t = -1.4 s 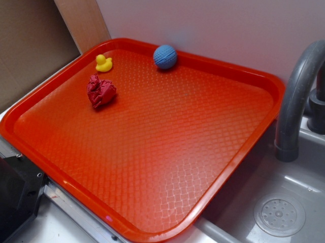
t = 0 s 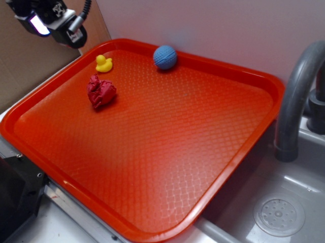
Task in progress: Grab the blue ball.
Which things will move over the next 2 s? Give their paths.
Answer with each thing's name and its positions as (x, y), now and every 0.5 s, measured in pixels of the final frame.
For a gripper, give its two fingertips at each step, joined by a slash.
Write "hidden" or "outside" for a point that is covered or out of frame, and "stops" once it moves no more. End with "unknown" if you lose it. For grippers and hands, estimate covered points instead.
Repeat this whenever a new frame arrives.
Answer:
blue ball: (165, 57) (165, 57) hidden (163, 57) (142, 45)
robot's right gripper: (53, 27)/(80, 34) (118, 48)/(145, 55) (141, 52)/(166, 60) (157, 56)/(181, 63) (142, 46)/(159, 50)

